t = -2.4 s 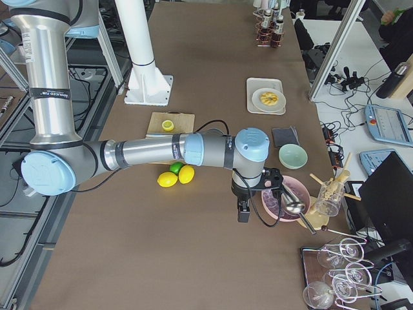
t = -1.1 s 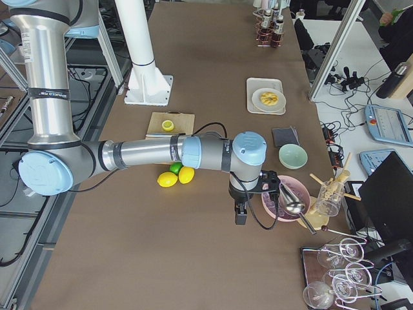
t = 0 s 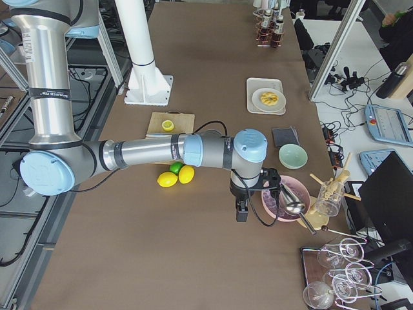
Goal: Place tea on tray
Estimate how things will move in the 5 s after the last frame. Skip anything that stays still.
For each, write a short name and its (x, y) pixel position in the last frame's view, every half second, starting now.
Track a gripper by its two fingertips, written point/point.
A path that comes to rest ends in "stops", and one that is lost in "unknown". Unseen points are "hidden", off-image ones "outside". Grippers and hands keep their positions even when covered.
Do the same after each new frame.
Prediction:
robot's left gripper: outside outside outside outside outside outside outside (246, 4)/(248, 9) (252, 5)/(254, 11) (255, 6)/(257, 11) (258, 3)/(260, 9)
robot's right gripper: (238, 195)/(239, 219) (239, 193)/(241, 216) (238, 192)/(240, 215) (238, 192)/(240, 215) (238, 192)/(240, 215) (239, 191)/(241, 214) (241, 187)/(243, 210) (236, 191)/(238, 214) (235, 191)/(236, 214) (235, 188)/(236, 211) (235, 187)/(237, 210)

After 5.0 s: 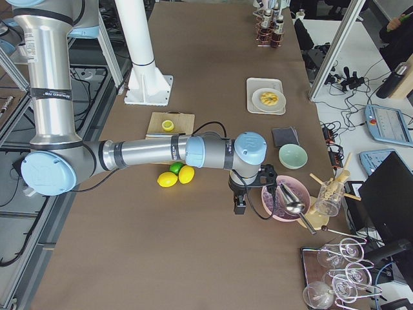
dark tea bottle with white cap: (264, 28) (264, 28) (264, 28) (264, 28) (264, 28) (264, 28) (264, 28) (264, 25) (265, 20) (266, 15) (262, 6)
robot's left gripper: (258, 4)/(259, 9) (262, 4)/(264, 9) (265, 9)/(267, 15) (264, 10)/(266, 16) (264, 11)/(265, 16) (265, 10)/(266, 15) (265, 11)/(266, 16) (267, 13)/(267, 15) (270, 8)/(270, 11) outside/(271, 2) outside

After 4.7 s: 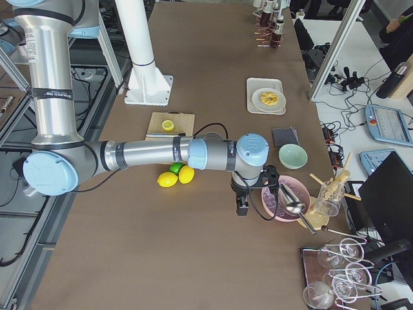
dark tea bottle with white cap: (266, 13) (260, 3) (257, 11) (253, 20) (246, 37) (238, 55) (233, 64) (231, 70) (230, 74) (229, 77) (228, 79)
robot's left gripper: outside outside outside outside/(259, 2) (250, 19)/(251, 21) (238, 42)/(239, 44) (234, 48)/(235, 51) (232, 53)/(232, 57) (230, 59)/(230, 62) (230, 62)/(230, 66) (230, 63)/(230, 66)

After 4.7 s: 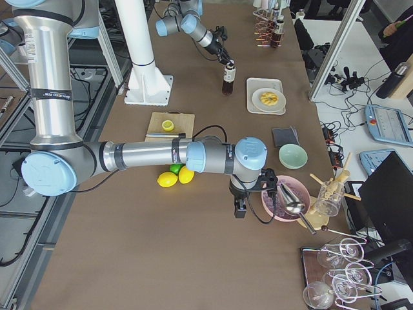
robot's left gripper: (230, 63)/(230, 66) (230, 63)/(230, 66) (229, 62)/(230, 68) (228, 58)/(229, 67) (236, 48)/(236, 57) (245, 33)/(246, 42) (247, 21)/(249, 30) (248, 6)/(251, 15) outside/(242, 4) outside/(237, 5) (235, 2)/(235, 7)
robot's right gripper: (236, 190)/(237, 213) (236, 190)/(238, 213) (237, 189)/(239, 212) (238, 188)/(240, 211) (239, 187)/(241, 210) (245, 168)/(247, 190) (245, 138)/(246, 157) (248, 115)/(249, 132) (243, 91)/(243, 106) (236, 81)/(236, 95) (230, 68)/(230, 81)

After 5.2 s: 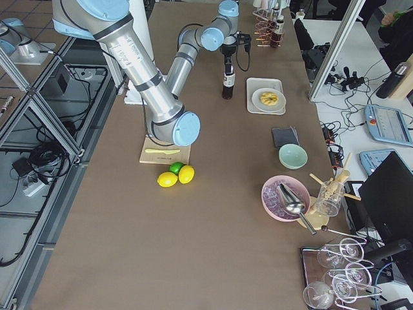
dark tea bottle with white cap: (228, 83) (228, 83) (228, 83) (228, 83) (228, 83) (233, 79) (237, 74) (245, 71) (256, 71) (266, 70) (266, 71)
robot's right gripper: (227, 63)/(228, 76) (223, 58)/(224, 69) (225, 59)/(226, 69) (229, 62)/(230, 72) (229, 65)/(230, 74) (229, 68)/(229, 73) (234, 63)/(234, 67) (249, 49)/(250, 52) (265, 50)/(266, 53) (268, 56)/(269, 59) (266, 56)/(267, 60)

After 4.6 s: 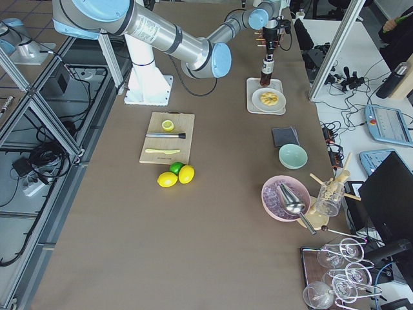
robot's left gripper: (240, 4)/(240, 9) (240, 4)/(240, 9) (240, 4)/(240, 10) (242, 4)/(242, 10) (243, 2)/(243, 7) outside stops
robot's right gripper: (268, 56)/(269, 59) (266, 56)/(267, 60) (266, 57)/(267, 61) (266, 52)/(268, 61) (263, 42)/(264, 51) (254, 59)/(257, 69) (249, 115)/(255, 128) (241, 159)/(246, 177) (241, 184)/(245, 204) (234, 196)/(238, 219) (235, 196)/(238, 219)

